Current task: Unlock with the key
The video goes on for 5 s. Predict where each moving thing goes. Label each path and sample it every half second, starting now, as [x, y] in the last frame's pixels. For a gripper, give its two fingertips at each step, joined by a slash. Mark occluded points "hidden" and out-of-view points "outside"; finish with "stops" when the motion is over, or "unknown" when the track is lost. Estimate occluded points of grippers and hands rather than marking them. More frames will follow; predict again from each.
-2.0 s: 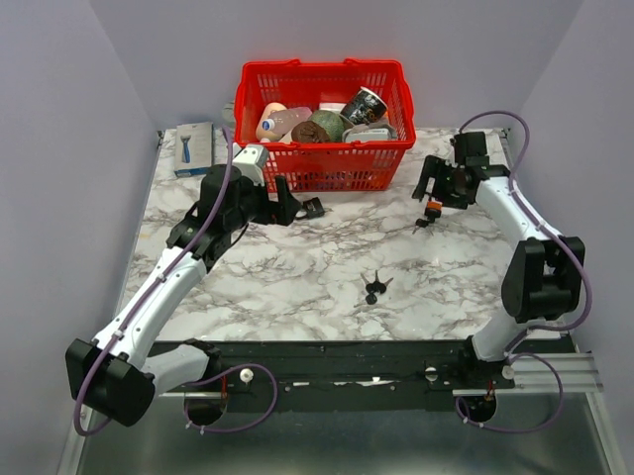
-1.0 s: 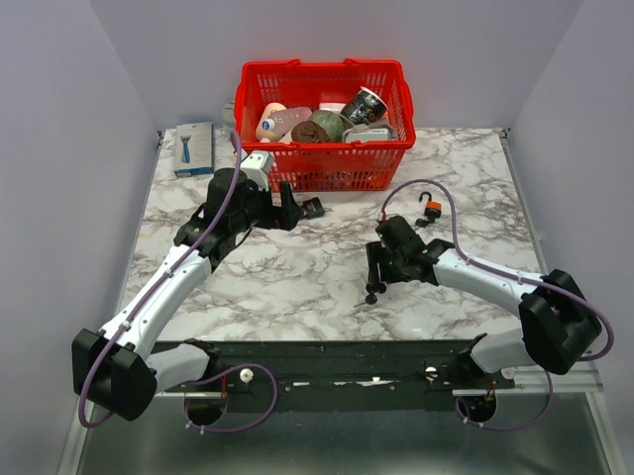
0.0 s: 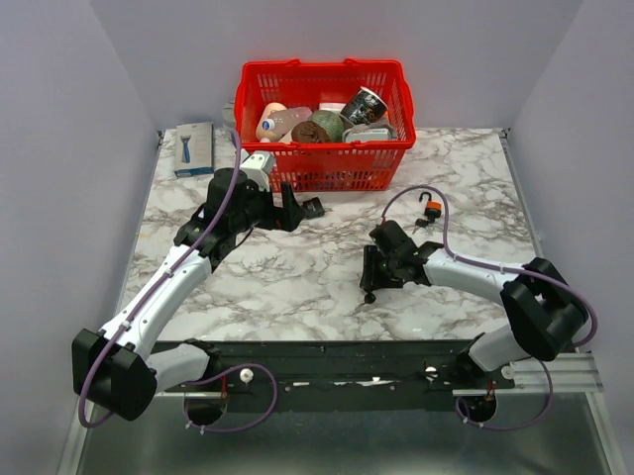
robot's left gripper: [277, 206]/[305, 212] [276, 206]/[305, 212] [275, 205]/[304, 211] [273, 203]/[303, 209] [273, 203]/[302, 209] [272, 202]/[301, 208] [272, 206]/[302, 210] [280, 232]/[308, 234] [278, 218]/[302, 219] [279, 214]/[296, 214] [269, 218]/[286, 217]
robot's right gripper: [361, 285]/[378, 285] [350, 265]/[372, 261] [344, 216]/[348, 216] [309, 209]/[311, 210] [293, 227]/[295, 227] [314, 201]/[333, 205] [340, 216]/[364, 220] [371, 220]/[398, 224] [382, 222]/[408, 226] stops

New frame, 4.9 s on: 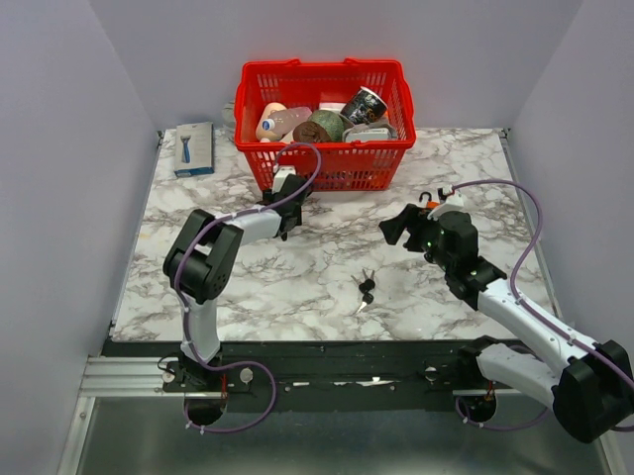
robot's left gripper: [271, 217]/[288, 216] [261, 222]/[280, 221] [255, 216]/[274, 215] [263, 219]/[286, 215] [289, 211]/[316, 211] [314, 223]/[340, 227] [327, 227]/[351, 233] [352, 260]/[371, 262] [364, 266]/[376, 265] [363, 270]/[376, 269] [354, 273]/[366, 270]
robot's right gripper: [383, 222]/[408, 226] [382, 223]/[407, 227] [382, 223]/[407, 227] [378, 234]/[402, 235] [360, 277]/[379, 276] [365, 282]/[375, 281] [366, 281]/[373, 280] [359, 272]/[366, 269] stops

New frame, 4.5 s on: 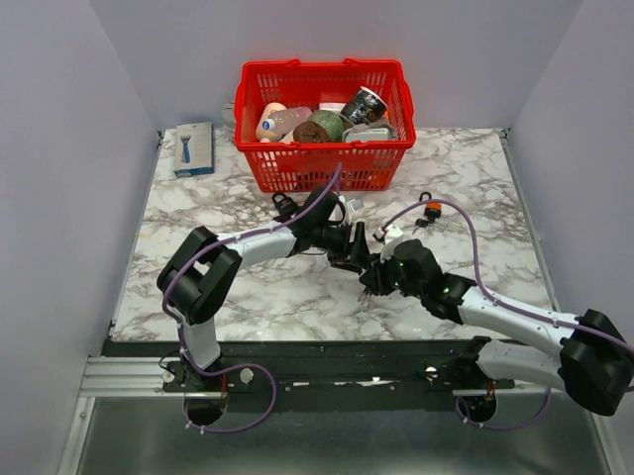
bunch of black-headed keys: [366, 286] [364, 287] [363, 287] [361, 288] [358, 291] hidden hidden hidden hidden hidden [356, 269]
robot's left gripper: [363, 270]/[376, 269] [354, 273]/[366, 270] [354, 267]/[367, 263] [364, 270]/[366, 270] [364, 270]/[364, 270] [362, 273]/[362, 273] [358, 267]/[358, 267] [357, 266]/[357, 266] [359, 263]/[359, 263] [345, 252]/[364, 247] [352, 224]/[360, 231]
robot's right gripper: [360, 278]/[367, 274] [358, 276]/[365, 272] [356, 275]/[363, 270] [356, 280]/[362, 275] [354, 279]/[363, 274] [341, 277]/[361, 268] [354, 283]/[368, 278] [353, 281]/[363, 276] [361, 276]/[361, 276] [370, 275]/[370, 275] [354, 265]/[354, 265]

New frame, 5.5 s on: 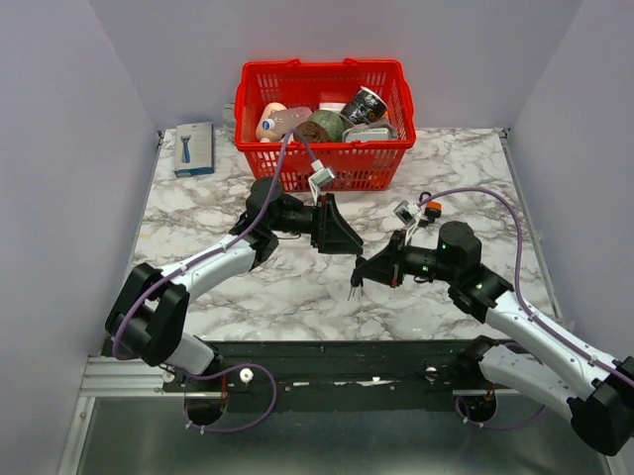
bunch of black-headed keys: [357, 276] [356, 271] [356, 266] [356, 262] [360, 258] [364, 254] [369, 252] [373, 254] [376, 256] stops
robot's left gripper: [363, 241]/[363, 249] [367, 246]/[367, 246] [365, 244]/[365, 244] [366, 242]/[366, 242] [366, 242]/[366, 242] [360, 236]/[367, 245] [269, 195]/[299, 189] [265, 218]/[291, 207] [270, 217]/[293, 204] [271, 216]/[287, 208] [273, 245]/[291, 239]
robot's right gripper: [355, 270]/[355, 270] [356, 269]/[356, 269] [358, 273]/[366, 261] [357, 270]/[364, 261] [358, 264]/[360, 261] [361, 257]/[361, 257] [369, 249]/[369, 249] [377, 246]/[377, 246] [378, 252]/[378, 252] stops

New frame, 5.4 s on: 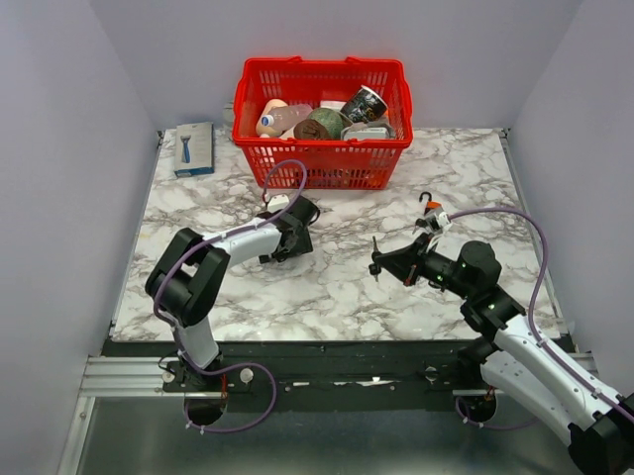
black padlock: [309, 218] [317, 215] [322, 219] [327, 222] [314, 220] [301, 218] [302, 220] [302, 221] [302, 220] [303, 219] [304, 215]
bunch of black-headed keys: [375, 261] [374, 263] [373, 265] [371, 268] [346, 267] [321, 266] [312, 263] [310, 258] [308, 257] [307, 255] [306, 252]
robot's left gripper: [270, 257]/[299, 251] [278, 249]/[297, 246] [299, 244]/[318, 239] [326, 234]/[339, 229] [298, 221]/[316, 216] [293, 229]/[311, 225] [294, 231]/[313, 227] [295, 232]/[314, 228] [295, 232]/[314, 228] [295, 230]/[314, 227] [296, 227]/[315, 223]
robot's right gripper: [377, 257]/[377, 257] [377, 257]/[377, 257] [376, 262]/[376, 262] [372, 265]/[372, 265] [340, 269]/[340, 269] [320, 264]/[320, 264] [312, 261]/[312, 261] [309, 256]/[309, 256] [308, 254]/[308, 254] [308, 251]/[308, 251] [308, 247]/[308, 247]

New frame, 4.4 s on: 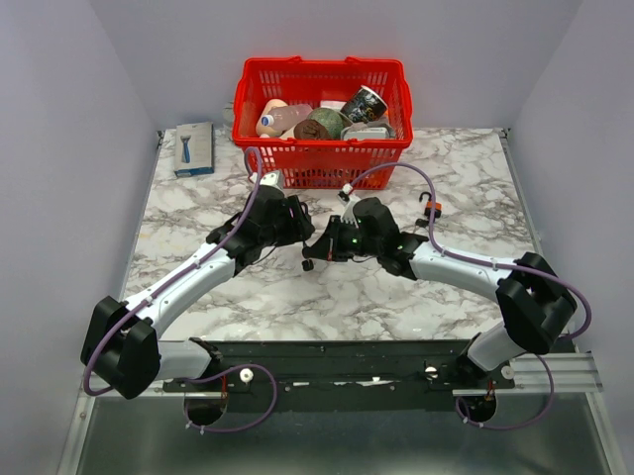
black padlock: [302, 220] [304, 216] [304, 212] [305, 211] [308, 206] [308, 202] [312, 195] [319, 189] [323, 186] [325, 186] [328, 207]
bunch of black-headed keys: [307, 256] [306, 253] [306, 248] [306, 243] [308, 238] [308, 234] [312, 230] [317, 224] [323, 224] [326, 226] [323, 245]
robot's left gripper: [295, 231]/[314, 228] [295, 228]/[314, 224] [297, 223]/[316, 219] [298, 222]/[317, 218] [301, 221]/[320, 216] [303, 216]/[321, 212] [309, 208]/[327, 206] [317, 202]/[334, 202] [323, 200]/[338, 202] [324, 199]/[340, 202] [322, 227]/[339, 228]
robot's right gripper: [308, 252]/[308, 252] [308, 248]/[308, 248] [308, 241]/[308, 241] [308, 237]/[308, 237] [310, 229]/[310, 229] [311, 224]/[311, 224] [315, 218]/[315, 218] [321, 214]/[321, 214] [326, 214]/[326, 214] [327, 214]/[327, 214] [334, 239]/[343, 234]

